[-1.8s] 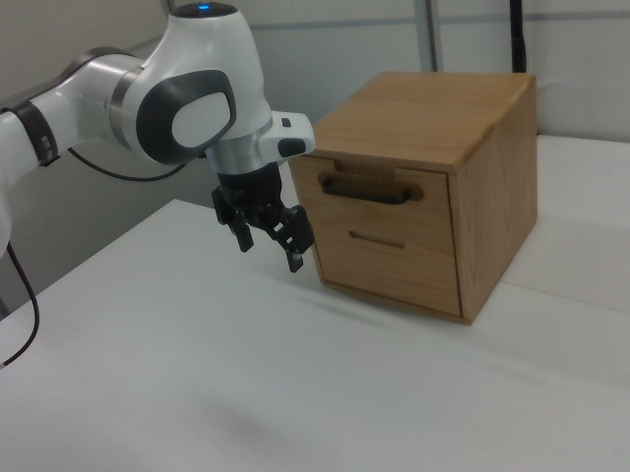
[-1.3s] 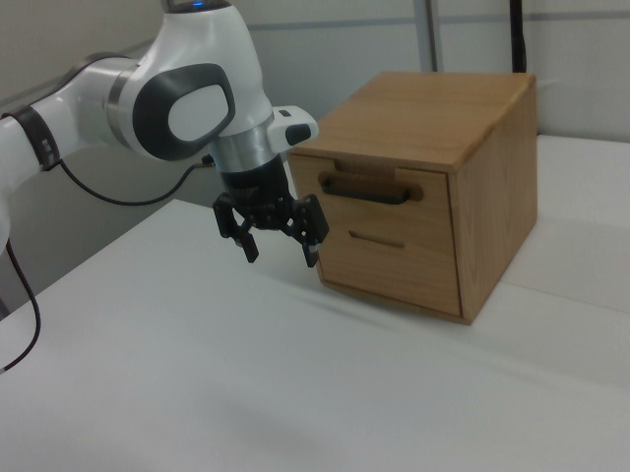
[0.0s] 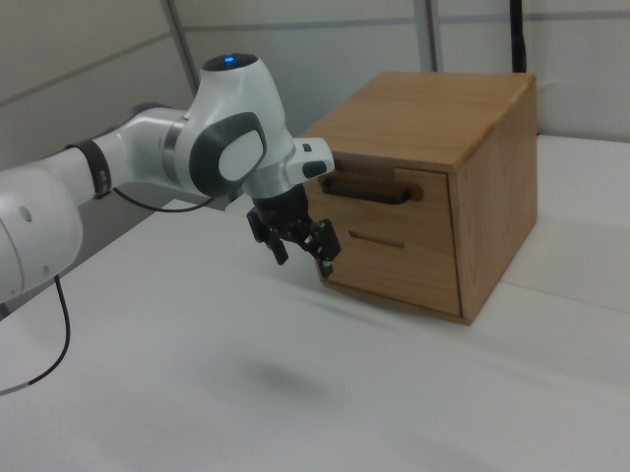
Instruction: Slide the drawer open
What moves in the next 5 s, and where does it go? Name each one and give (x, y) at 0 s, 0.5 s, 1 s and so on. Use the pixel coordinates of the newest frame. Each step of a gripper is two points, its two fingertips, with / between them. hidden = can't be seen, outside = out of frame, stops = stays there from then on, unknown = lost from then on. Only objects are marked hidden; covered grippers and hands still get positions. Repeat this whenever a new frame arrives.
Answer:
wooden drawer with black handle: (377, 198) (377, 198) (377, 198) (377, 198) (377, 198) (377, 198) (370, 207) (364, 216) (356, 225) (348, 236) (342, 244)
gripper: (331, 276)/(290, 264) (357, 251)/(325, 232) (341, 233)/(328, 198) (354, 221)/(350, 184) (361, 204)/(364, 180) (361, 204)/(365, 185) (361, 204)/(363, 195) (355, 209)/(357, 201) (324, 238)/(326, 230) (301, 258)/(304, 250) (290, 271)/(298, 251)

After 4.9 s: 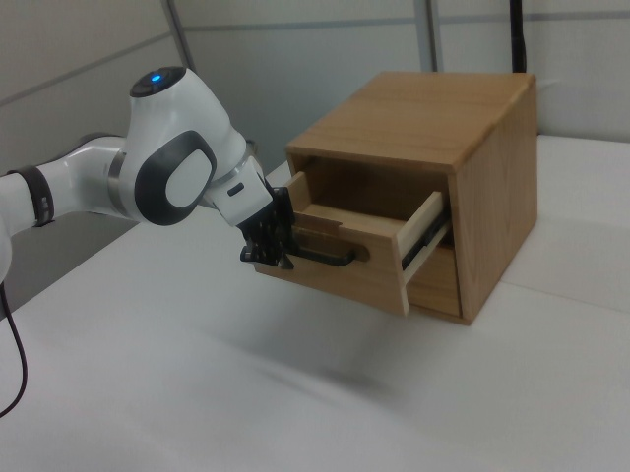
gripper: (294, 268)/(299, 254) (279, 262)/(293, 223) (274, 275)/(264, 239) (280, 266)/(241, 246) (283, 264)/(237, 253) (286, 267)/(239, 256) (285, 265)/(238, 255) (285, 265)/(237, 255) (284, 262)/(237, 253) stops

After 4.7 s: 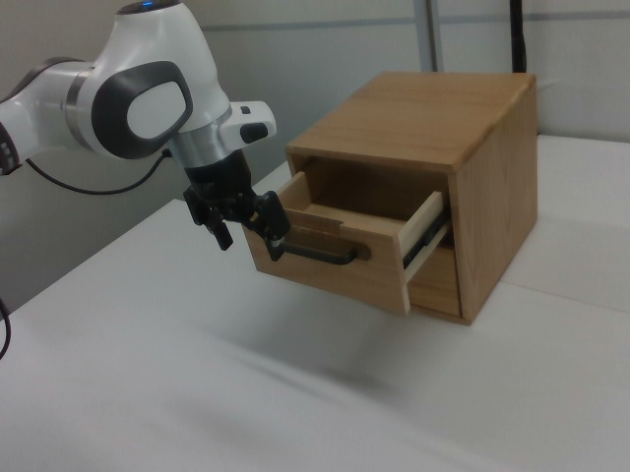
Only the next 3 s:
gripper: (282, 258)/(235, 249) (282, 258)/(235, 249) (282, 258)/(235, 249) (280, 261)/(233, 252) (270, 253)/(223, 243) (268, 251)/(221, 241) unknown

